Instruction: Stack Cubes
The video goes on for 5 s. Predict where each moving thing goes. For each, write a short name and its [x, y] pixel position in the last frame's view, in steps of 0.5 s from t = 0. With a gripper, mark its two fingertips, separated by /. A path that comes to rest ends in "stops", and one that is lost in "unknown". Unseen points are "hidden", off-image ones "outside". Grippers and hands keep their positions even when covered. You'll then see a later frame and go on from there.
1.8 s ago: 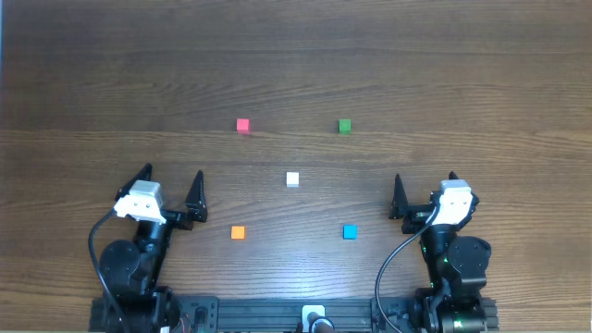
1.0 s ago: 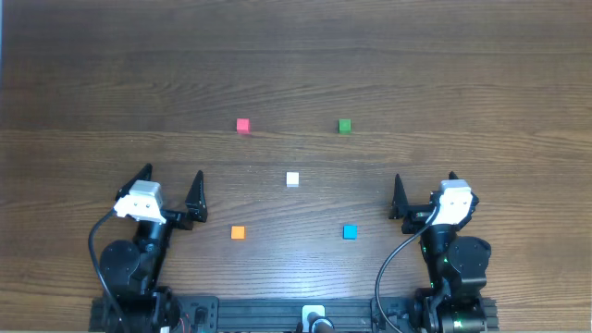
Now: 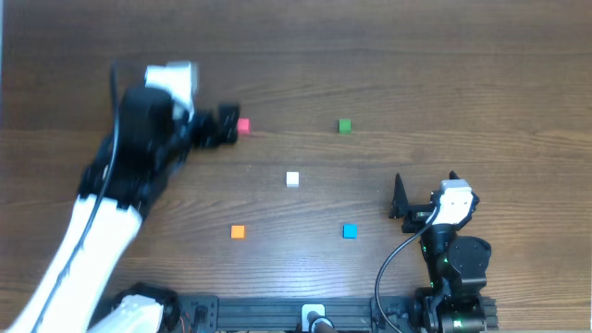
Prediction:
robot's left gripper: [192, 107]/[238, 107] [225, 120]/[267, 117] [227, 133]/[263, 130] [234, 132]/[258, 131] [241, 132]/[252, 131] [244, 138]/[253, 137] [296, 160]/[307, 160] [290, 179]/[300, 179] stops

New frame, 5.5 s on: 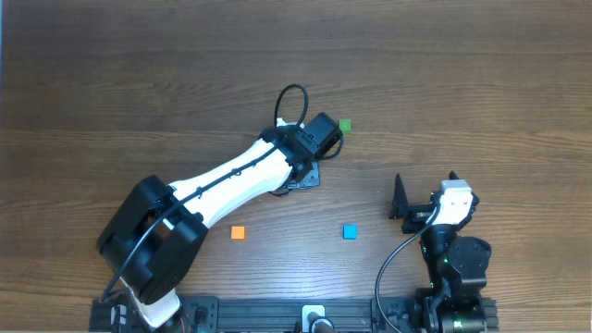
robot's left gripper: [289, 178]/[299, 177] [284, 180]/[303, 178] [268, 183]/[310, 179] [243, 211]/[292, 209] [219, 246]/[260, 240] [222, 242]/[258, 236] [224, 235]/[258, 231] [231, 232]/[253, 231] [238, 232]/[247, 232] [248, 217]/[258, 217] [291, 162]/[301, 161]

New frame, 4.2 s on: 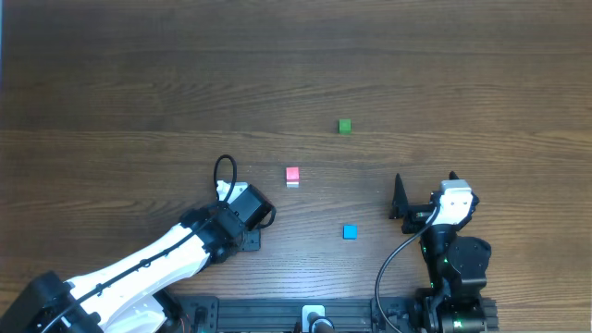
robot's left gripper: [238, 232]/[248, 232] [273, 178]/[284, 177] [291, 167]/[301, 166] stops

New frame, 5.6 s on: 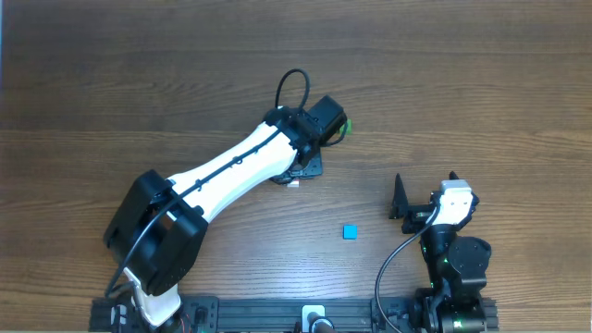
robot's left gripper: [288, 171]/[301, 170] [277, 172]/[312, 168] [234, 107]/[285, 94] [134, 135]/[181, 126] [143, 154]/[191, 160] [149, 167]/[196, 171] stops
robot's right gripper: [399, 176]/[448, 174] [399, 176]/[448, 174] [399, 176]/[448, 174] [399, 176]/[448, 174] [399, 176]/[448, 174] [399, 176]/[448, 174] [399, 176]/[448, 174] [399, 176]/[448, 174] [400, 170]/[452, 163] [383, 114]/[437, 104] [312, 118]/[354, 114]

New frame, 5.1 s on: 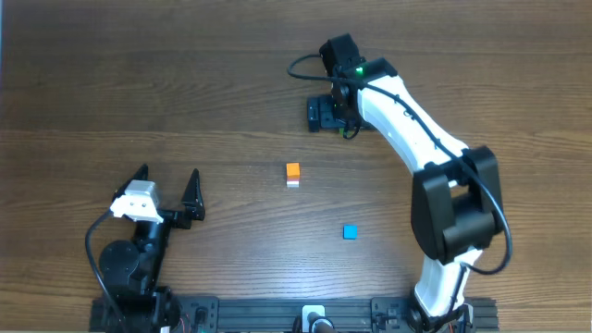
robot's right gripper: [315, 123]/[357, 121] [326, 121]/[366, 122] [331, 126]/[360, 124] [334, 127]/[351, 126] [339, 127]/[347, 126] [340, 134]/[344, 133] [296, 143]/[302, 143] [293, 159]/[299, 159] [290, 165]/[296, 164] stops

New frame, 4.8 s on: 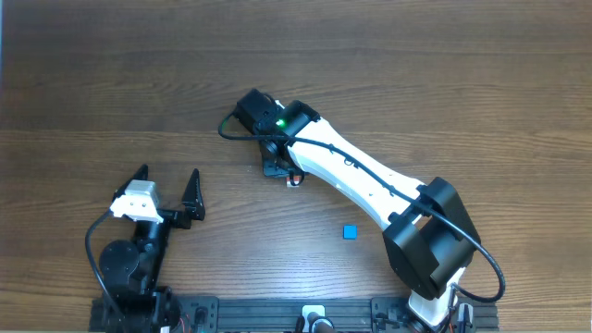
robot's right gripper: [289, 165]/[294, 164] [285, 166]/[296, 165] [279, 168]/[303, 165] [271, 173]/[316, 167] [310, 213]/[355, 209] [323, 230]/[366, 232] [330, 230]/[362, 232] [338, 231]/[352, 231] [342, 231]/[348, 231] [318, 175]/[325, 175] [296, 160]/[303, 159]

